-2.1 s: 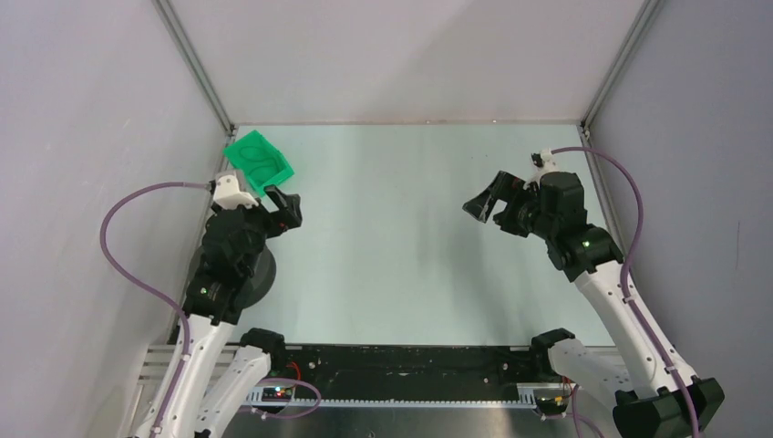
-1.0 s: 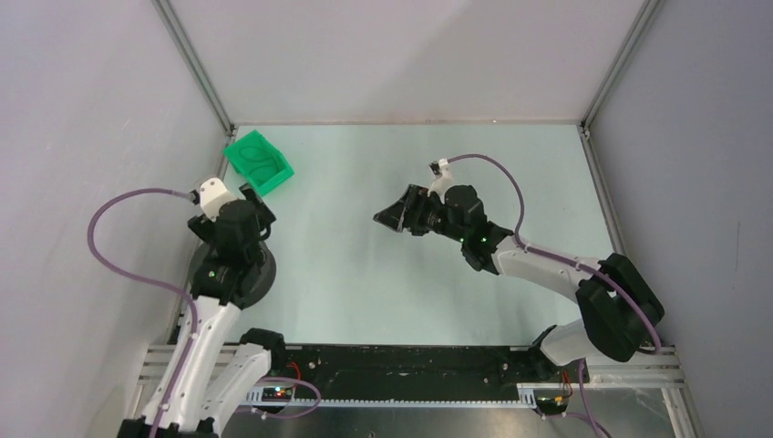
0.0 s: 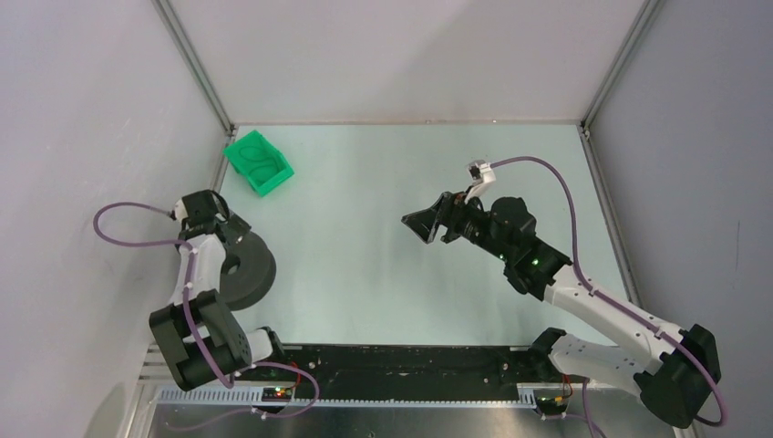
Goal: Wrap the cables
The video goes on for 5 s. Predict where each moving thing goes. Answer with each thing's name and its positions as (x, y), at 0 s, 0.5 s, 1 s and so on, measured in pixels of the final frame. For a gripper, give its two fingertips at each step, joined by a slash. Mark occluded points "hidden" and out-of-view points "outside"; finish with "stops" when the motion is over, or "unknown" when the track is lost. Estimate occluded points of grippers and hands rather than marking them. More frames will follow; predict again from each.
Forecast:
dark grey spool: (234, 269) (266, 260) (303, 249) (312, 247) (312, 247) (312, 246) (326, 240) (391, 226) (419, 237) stops
robot's left gripper: (217, 261)/(240, 235) (243, 254)/(263, 232) (316, 240)/(340, 229) (319, 220)/(346, 212) (253, 223)/(288, 215) (252, 238)/(288, 233) (253, 238)/(289, 233) (249, 222)/(284, 214) (246, 179)/(268, 163) (259, 153)/(270, 140) (252, 146)/(257, 134)
robot's right gripper: (404, 218)/(424, 211) (405, 217)/(426, 211) (405, 229)/(426, 225) (391, 241)/(408, 240) (358, 237)/(369, 241) (337, 237)/(346, 241) (349, 233)/(349, 233) (400, 229)/(400, 229) (417, 243)/(418, 243) stops

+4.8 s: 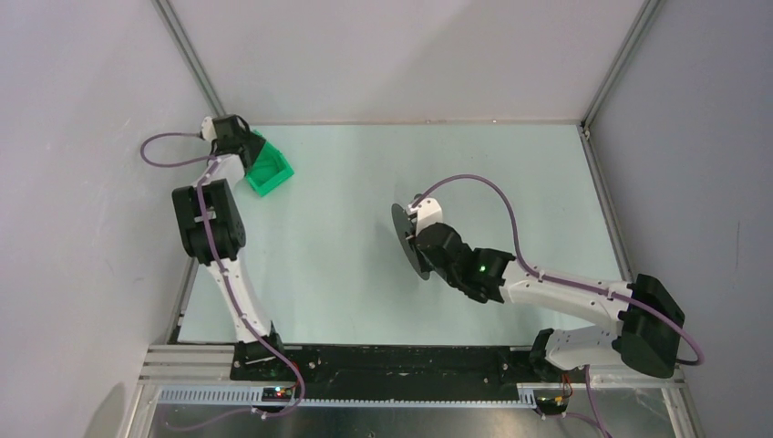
dark grey spool: (422, 237) (422, 237) (422, 237) (422, 237) (422, 237) (422, 234) (406, 229) (395, 232) (387, 234) (381, 233) (376, 231)
thin dark cable: (256, 159) (256, 159) (256, 159) (256, 159) (256, 158) (254, 157) (262, 166) (298, 195) (320, 212) (321, 209) (321, 206)
robot's left gripper: (255, 154)/(261, 140) (251, 144)/(256, 134) (252, 148)/(255, 139) (253, 156)/(256, 146) (255, 150)/(256, 150) (247, 137)/(247, 137) (246, 123)/(246, 123) (298, 165)/(298, 165) (317, 191)/(317, 191) stops
robot's right gripper: (417, 246)/(418, 245) (419, 244)/(420, 243) (419, 244)/(420, 243) (419, 243)/(420, 243) (419, 243)/(420, 242) (418, 243)/(419, 243) (403, 234)/(403, 234) (379, 235)/(381, 235) (377, 244)/(384, 245) (372, 242)/(382, 243) (371, 223)/(387, 220)

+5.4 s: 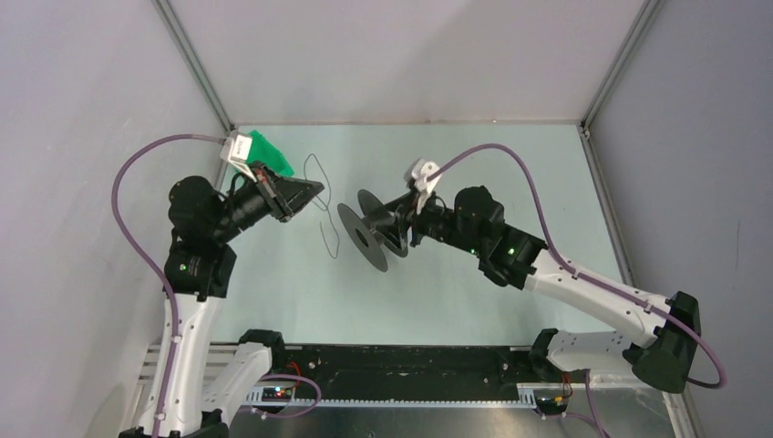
dark grey spool: (372, 230) (367, 225) (361, 219) (357, 212) (352, 211) (347, 213) (355, 233) (362, 253) (366, 262) (371, 259) (376, 255)
thin dark cable: (321, 203) (330, 208) (341, 213) (447, 213) (485, 218) (457, 239) (470, 237) (463, 237) (455, 237) (443, 238) (434, 239)
robot's left gripper: (322, 184)/(322, 184) (316, 179)/(316, 179) (319, 176)/(320, 176) (314, 183)/(328, 175) (320, 191)/(343, 182) (329, 201)/(331, 201) (347, 231)/(347, 231) (350, 237)/(355, 243) (361, 220)/(369, 238) (392, 220)/(398, 244) (405, 225)/(405, 225)
robot's right gripper: (372, 224)/(384, 207) (342, 262)/(348, 236) (340, 256)/(340, 256) (447, 182)/(447, 182) (488, 183)/(488, 183) (475, 203)/(475, 203) (448, 226)/(448, 226) (445, 225)/(445, 225) (436, 219)/(436, 219) (423, 214)/(423, 214) (425, 217)/(425, 217)

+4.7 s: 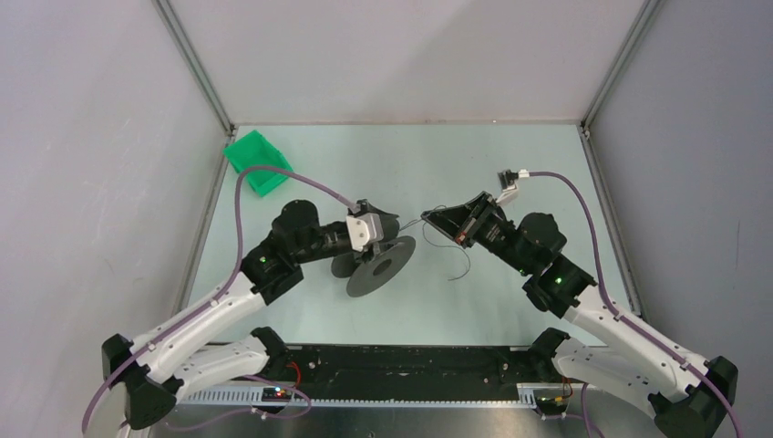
dark grey spool: (373, 258) (379, 253) (384, 249) stops
thin dark cable: (437, 238) (431, 240) (423, 246) (429, 250) (433, 250) (435, 252) (433, 258) (427, 260) stops
robot's left gripper: (399, 218)/(405, 241) (402, 224)/(402, 224) (397, 238)/(397, 238) (396, 249)/(396, 249) (397, 250)/(397, 250) (395, 249)/(395, 249) (385, 234)/(390, 245) (363, 216)/(377, 232) (350, 203)/(375, 222) (362, 202)/(385, 219) (365, 208)/(385, 223)
robot's right gripper: (423, 214)/(423, 214) (438, 219)/(443, 218) (430, 238)/(440, 218) (400, 248)/(403, 224) (395, 255)/(395, 237) (398, 248)/(398, 243) (398, 236)/(398, 236) (393, 209)/(393, 209) stops

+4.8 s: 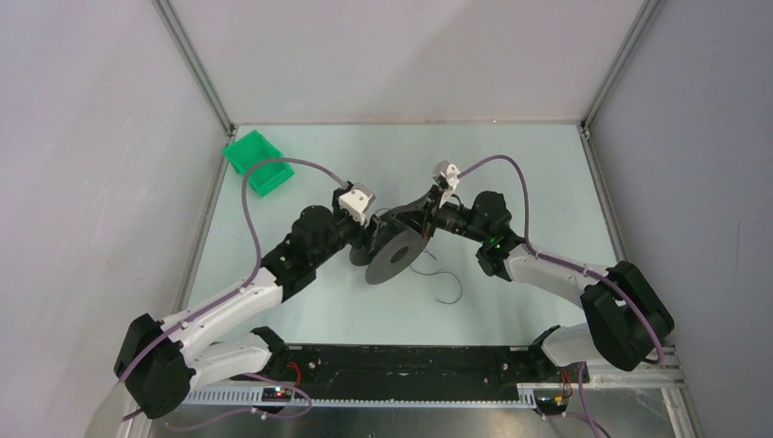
dark grey spool: (389, 246) (388, 245) (388, 243) (388, 243) (388, 240) (362, 237) (356, 239) stops
thin dark cable: (420, 258) (422, 259) (423, 260) (424, 260) (426, 255) (410, 251) (402, 250) (396, 248) (397, 248) (389, 263) (393, 263)
robot's left gripper: (364, 206)/(385, 222) (366, 210)/(384, 223) (370, 210)/(380, 219) (371, 215)/(379, 222) (381, 222)/(381, 222) (352, 219)/(352, 219) (335, 220)/(335, 220) (334, 222)/(334, 222) (335, 216)/(335, 216) stops
robot's right gripper: (391, 212)/(391, 212) (392, 216)/(392, 216) (396, 217)/(396, 217) (397, 217)/(397, 217) (400, 217)/(403, 214) (413, 229)/(420, 217) (400, 263)/(411, 249) (390, 263)/(401, 248) (378, 250)/(389, 233) (380, 243)/(384, 237) (382, 261)/(390, 242)

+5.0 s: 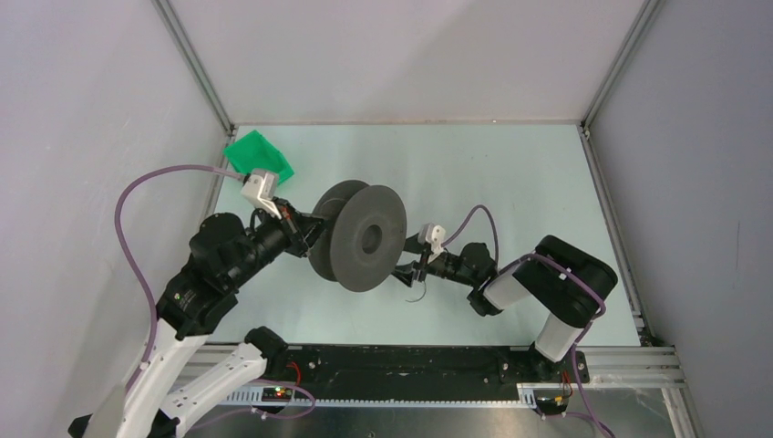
dark grey spool: (356, 235) (355, 235) (350, 226) (333, 205) (321, 201) (323, 214) (335, 235) (347, 255) (355, 263) (352, 251) (355, 234)
thin dark cable: (395, 261) (394, 263) (383, 265) (373, 274) (362, 288) (363, 290) (380, 273) (396, 256) (384, 249) (368, 250) (364, 239)
robot's left gripper: (330, 217)/(330, 217) (328, 217)/(328, 217) (321, 211)/(321, 211) (300, 190)/(300, 190) (295, 185)/(295, 185) (296, 190)/(296, 190) (323, 225)/(323, 225) (345, 240)/(345, 240) (346, 234)/(346, 234) (335, 224)/(335, 224) (329, 208)/(329, 208)
robot's right gripper: (381, 265)/(388, 245) (369, 276)/(377, 252) (360, 278)/(365, 264) (365, 294)/(365, 294) (364, 302)/(364, 302) (351, 307)/(351, 307) (356, 250)/(356, 250) (385, 231)/(385, 231) (401, 243)/(401, 243) (398, 259)/(398, 259) (385, 261)/(385, 261)

